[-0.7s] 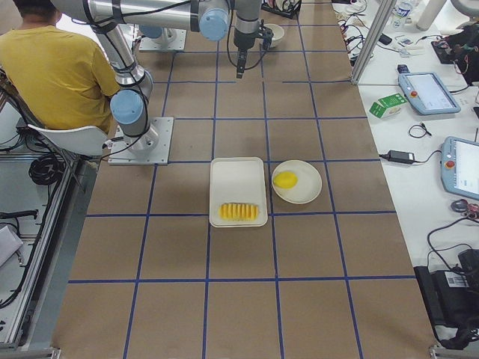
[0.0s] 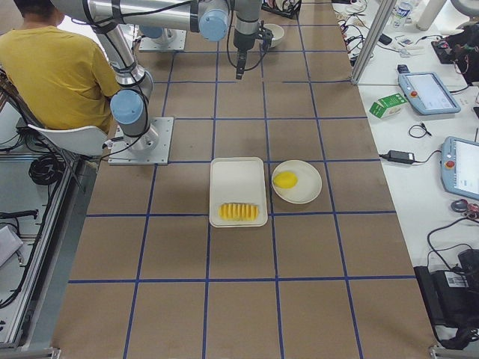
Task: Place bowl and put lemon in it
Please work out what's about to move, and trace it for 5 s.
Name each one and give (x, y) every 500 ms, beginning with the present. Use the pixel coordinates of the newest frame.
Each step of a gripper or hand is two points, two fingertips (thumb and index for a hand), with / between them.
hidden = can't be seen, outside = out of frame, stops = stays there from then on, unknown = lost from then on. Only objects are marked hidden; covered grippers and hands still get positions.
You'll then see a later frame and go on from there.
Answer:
yellow lemon: (285, 179) (285, 179) (285, 179) (285, 179) (285, 179) (285, 178) (284, 175) (282, 171) (272, 135) (261, 100) (256, 80)
small white bowl: (270, 35) hidden hidden (270, 35) (270, 35) (271, 35) (271, 36) (272, 36) (269, 45) (266, 54) (264, 62)
left robot gripper (nearer arm): (238, 79)/(239, 76) (251, 100)/(252, 97) (265, 124)/(267, 120) (281, 151)/(283, 146) (283, 171)/(284, 165) (287, 179)/(287, 173) (290, 179)/(290, 172) (294, 177)/(293, 169) (282, 142)/(282, 135) (271, 107)/(271, 101) (266, 87)/(267, 81)
right robot gripper (farther arm): outside outside outside (277, 21)/(277, 17) (274, 29)/(274, 25) (272, 33)/(272, 29) (271, 32)/(271, 29) (270, 32)/(270, 30) (268, 40)/(268, 38) (266, 48)/(266, 46) (265, 56)/(265, 53)

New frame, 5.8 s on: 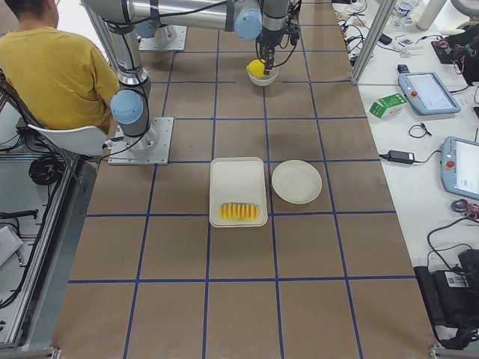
yellow lemon: (257, 69) (258, 65) (259, 60) (260, 58) (261, 61) (262, 65) (263, 69) stops
green hand tool: hidden hidden hidden hidden hidden hidden (15, 32) (21, 38) (26, 44) (28, 46) (30, 47)
left robot gripper (nearer arm): (267, 74)/(267, 69) (268, 69)/(268, 64) (268, 65)/(268, 60) (269, 62)/(269, 57) (270, 65)/(270, 60) (270, 69)/(270, 64) (270, 73)/(269, 68) (269, 75)/(268, 70) (263, 76)/(263, 70) (254, 76)/(254, 71) (245, 76)/(245, 71)
person's hand: outside outside outside outside outside outside (17, 39)/(13, 29) (21, 44)/(16, 35) (25, 50)/(19, 41) (26, 52)/(21, 43) (28, 54)/(22, 44)

